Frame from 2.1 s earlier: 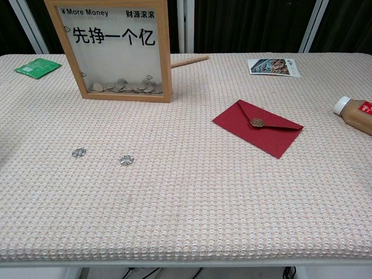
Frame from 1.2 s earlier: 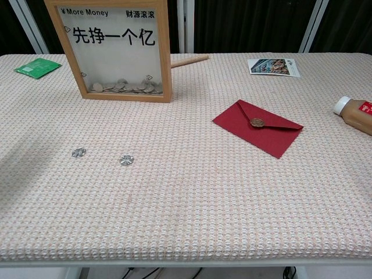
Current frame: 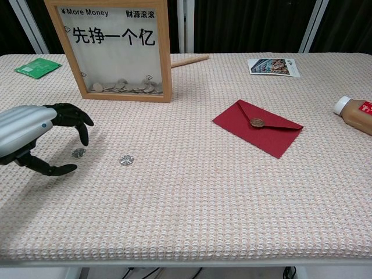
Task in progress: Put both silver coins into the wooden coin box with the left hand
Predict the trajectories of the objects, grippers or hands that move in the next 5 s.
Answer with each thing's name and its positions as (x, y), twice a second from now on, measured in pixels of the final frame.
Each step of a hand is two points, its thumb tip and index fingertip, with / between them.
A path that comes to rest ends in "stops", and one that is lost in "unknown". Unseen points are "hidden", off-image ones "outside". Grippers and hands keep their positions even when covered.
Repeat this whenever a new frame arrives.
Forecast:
silver coin: (79, 153) (79, 153) (79, 153) (79, 153) (79, 153) (79, 152) (77, 152) (77, 152) (79, 151) (80, 149) (75, 133)
five-fingered robot hand: (76, 167)/(85, 145) (74, 167)/(83, 148) (73, 166)/(84, 147) (70, 165)/(81, 146) (69, 164)/(80, 149) (72, 162)/(82, 150) (75, 157)/(80, 150) (77, 153)/(78, 149) (77, 152)/(78, 146) (78, 149)/(79, 145) (73, 132)/(74, 129)

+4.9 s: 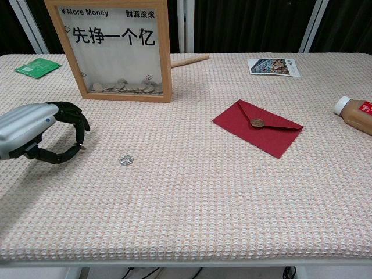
silver coin: (80, 147) (55, 76) hidden hidden hidden hidden (133, 86) stops
five-fingered robot hand: (79, 146)/(80, 144) (51, 76)/(52, 72) outside outside outside outside outside outside (76, 123)/(91, 105) (108, 164)/(122, 149) (119, 170)/(133, 153)

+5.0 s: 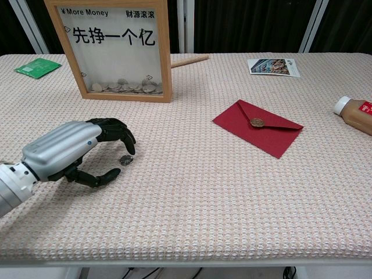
five-fingered robot hand: (119, 170)/(133, 153) (120, 170)/(133, 153) (117, 170)/(129, 152) (117, 168)/(129, 154) (118, 168)/(129, 157) (119, 166)/(131, 158) (121, 162)/(133, 158) (125, 157)/(134, 158) (126, 157)/(134, 158) (128, 159)/(136, 158) (130, 161)/(150, 135)

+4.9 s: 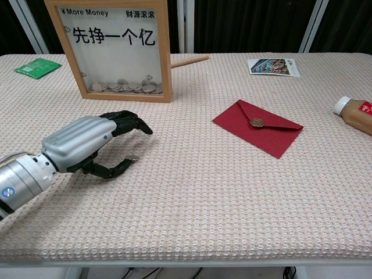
silver coin: (132, 159) (133, 159) (132, 158) (133, 155) (134, 151) (117, 110) (63, 1) hidden hidden hidden hidden
five-fingered robot hand: (130, 161)/(151, 133) (133, 161)/(146, 142) (131, 161)/(137, 147) (130, 156)/(134, 151) (132, 149)/(134, 148) (114, 108)/(116, 106) (57, 1)/(60, 0) outside outside outside outside

